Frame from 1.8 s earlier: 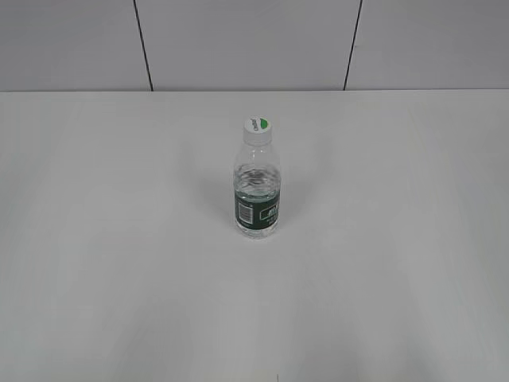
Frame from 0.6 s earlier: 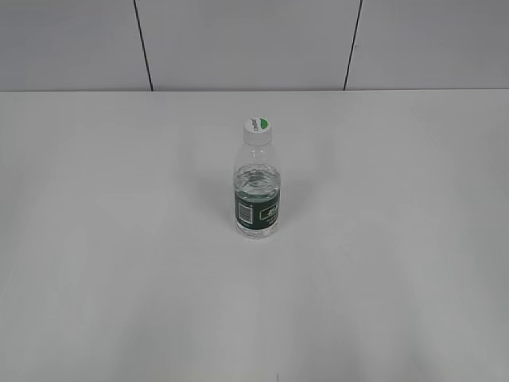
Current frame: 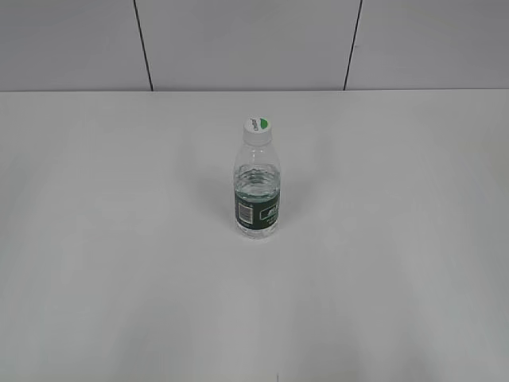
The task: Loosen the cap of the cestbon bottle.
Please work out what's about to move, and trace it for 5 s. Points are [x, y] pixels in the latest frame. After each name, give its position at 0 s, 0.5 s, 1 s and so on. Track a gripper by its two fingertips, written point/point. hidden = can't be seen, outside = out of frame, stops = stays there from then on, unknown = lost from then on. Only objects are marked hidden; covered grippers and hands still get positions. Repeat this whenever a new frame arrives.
white and green bottle cap: [258, 131] [258, 131] [258, 131] [258, 131] [258, 131] [258, 131] [258, 131] [258, 131] [258, 131] [260, 129] [268, 123]
robot's left gripper: outside outside outside outside outside outside/[12, 61] [53, 84]/[87, 98] [130, 124]/[155, 145] [177, 154]/[192, 181] [224, 158]/[237, 186] [243, 160]/[256, 186]

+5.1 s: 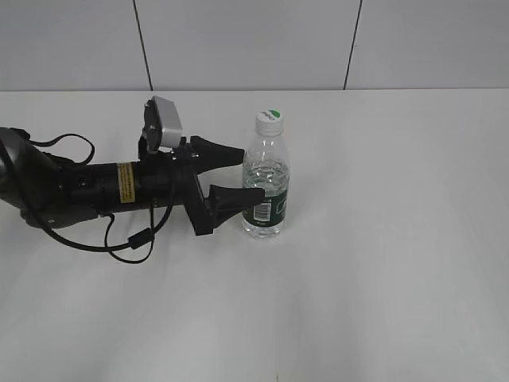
clear water bottle with green label: [266, 181] [265, 186] [265, 186] [265, 186] [265, 186] [264, 184] [264, 185] [265, 187] [266, 191] stops
white and green bottle cap: [270, 122] [266, 132] [266, 132] [266, 132] [266, 132] [264, 128] [265, 129] [266, 132] [269, 136] stops
robot's left gripper: [243, 162]/[256, 188] [249, 174]/[262, 204] [258, 178]/[274, 205] [260, 180]/[276, 205] [264, 184]/[281, 209] [266, 185]/[278, 202] [269, 191]/[280, 210] [269, 192]/[280, 211] [272, 198]/[282, 219] stops
robot's right gripper: outside outside outside outside outside outside outside outside outside [443, 125]/[478, 124] [315, 111]/[347, 109]

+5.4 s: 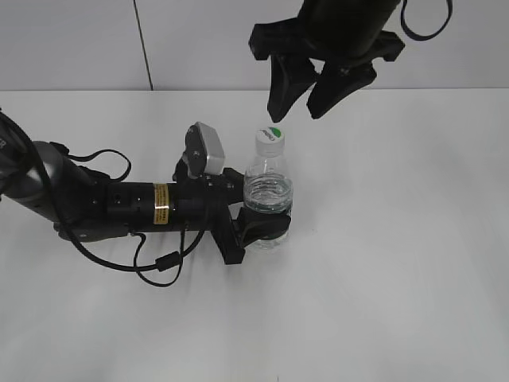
robot's right gripper: [272, 120]/[303, 117] [250, 142]/[281, 137] [257, 144]/[279, 140] [252, 145]/[281, 140] [253, 151]/[279, 146] [259, 154]/[274, 143] [274, 155]/[268, 136] [274, 156]/[264, 135] [267, 154]/[269, 119] [250, 134]/[291, 125] [249, 141]/[289, 133]

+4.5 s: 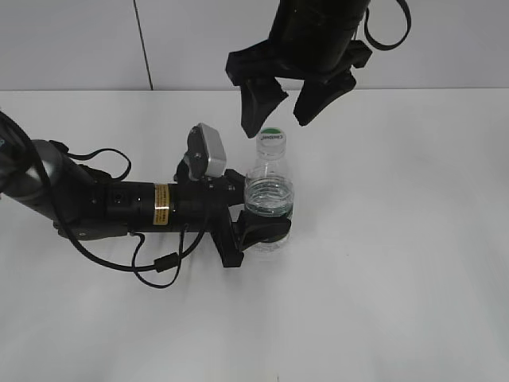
robot's right gripper: [250, 135]/[291, 125] [249, 141]/[289, 133] [251, 146]/[287, 139] [258, 149]/[279, 144] [267, 155]/[267, 138] [270, 155]/[264, 137] [269, 161]/[259, 129] [256, 142]/[273, 118] [249, 131]/[289, 127] [248, 142]/[288, 139] [254, 142]/[284, 139]

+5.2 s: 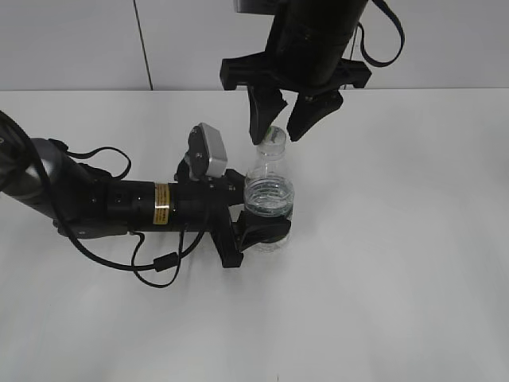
white and green bottle cap: [271, 140] [271, 140] [272, 140] [271, 139] [268, 116] hidden [359, 56] [374, 104] [393, 168] [408, 219] [406, 220]
robot's right gripper: [254, 142]/[284, 139] [253, 146]/[283, 143] [258, 149]/[277, 141] [271, 155]/[264, 136] [268, 139]/[259, 120] [275, 98]/[269, 77] [326, 78]/[339, 63] [399, 105]/[418, 98] [400, 205]/[419, 203] [390, 226]/[409, 224] [379, 226]/[419, 222]

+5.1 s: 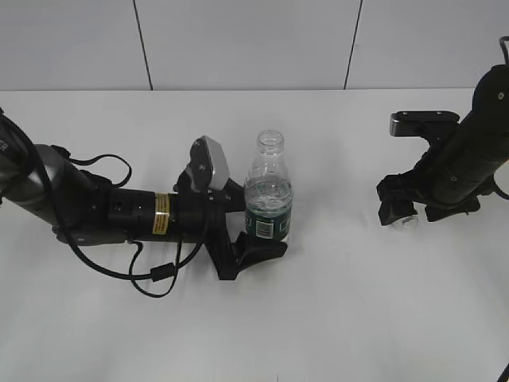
robot's left gripper: [267, 209]/[279, 238] [236, 209]/[246, 243] [182, 164]/[196, 193] [79, 111]/[113, 134] [4, 132]/[48, 150] outside/[29, 167] outside/[10, 164] outside outside outside outside
robot's right gripper: [380, 226]/[419, 222] [381, 227]/[420, 222] [389, 203]/[428, 197] [409, 161]/[449, 149] [464, 145]/[507, 127] outside outside outside outside outside outside

